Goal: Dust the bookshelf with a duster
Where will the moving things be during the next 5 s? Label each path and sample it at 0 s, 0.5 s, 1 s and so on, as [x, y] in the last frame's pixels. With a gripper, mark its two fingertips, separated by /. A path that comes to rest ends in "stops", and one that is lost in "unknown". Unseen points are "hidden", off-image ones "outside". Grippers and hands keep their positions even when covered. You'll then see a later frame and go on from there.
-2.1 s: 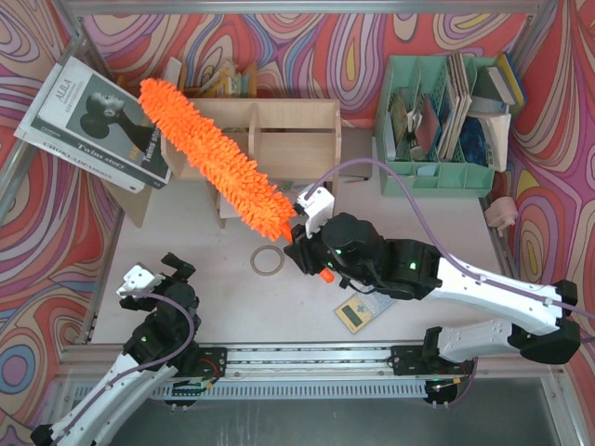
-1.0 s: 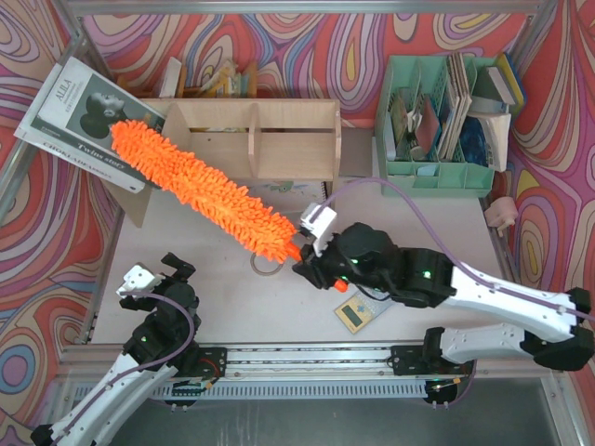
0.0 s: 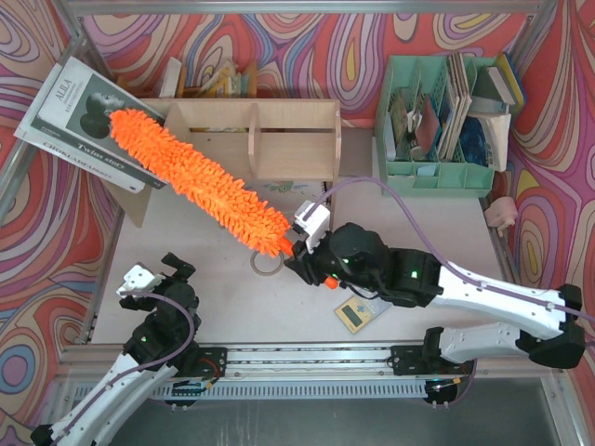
orange fluffy duster: [218, 196] [218, 170] [195, 196] [175, 197] [173, 193] [200, 186] [223, 175] [240, 184] [232, 188] [235, 175] [228, 191]
robot's left gripper: [144, 279]/[169, 254] [144, 279]/[169, 254] [144, 279]/[169, 254] [144, 278]/[169, 253] [144, 278]/[169, 253] [144, 278]/[169, 253] [150, 274]/[176, 250] [164, 235]/[190, 216] [205, 216]/[230, 210] [218, 203]/[238, 199] [209, 202]/[224, 201]
robot's right gripper: [286, 261]/[292, 253] [281, 249]/[288, 242] [263, 265]/[269, 258] [258, 263]/[264, 257] [239, 268]/[245, 261] [256, 259]/[264, 253] [295, 257]/[301, 249] [317, 260]/[323, 252] [312, 261]/[317, 252] [313, 257]/[319, 249] [311, 264]/[316, 256]

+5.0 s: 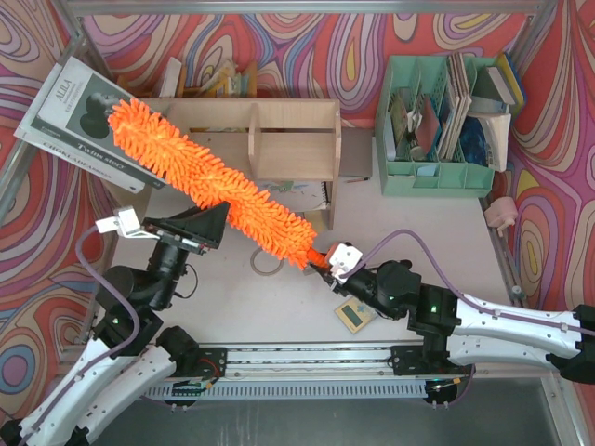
orange fluffy duster: [228, 190] [214, 217] [188, 237] [191, 256] [215, 264] [218, 277] [226, 282] stops
robot's left gripper: [210, 202]/[225, 202] [215, 199]/[221, 196] [186, 221]/[187, 217] [180, 244]/[180, 240] [204, 254]/[204, 249] [205, 273]/[205, 261] [191, 287]/[194, 257] [180, 247]/[208, 226] [172, 241]/[203, 229] [165, 238]/[196, 229] [166, 232]/[195, 222]
robot's right gripper: [311, 264]/[317, 255] [304, 276]/[308, 267] [302, 277]/[315, 253] [306, 262]/[333, 233] [316, 241]/[350, 226] [326, 225]/[362, 219] [336, 222]/[372, 220] [359, 199]/[394, 203] [384, 199]/[416, 206] [403, 221]/[433, 229] [391, 219]/[421, 221]

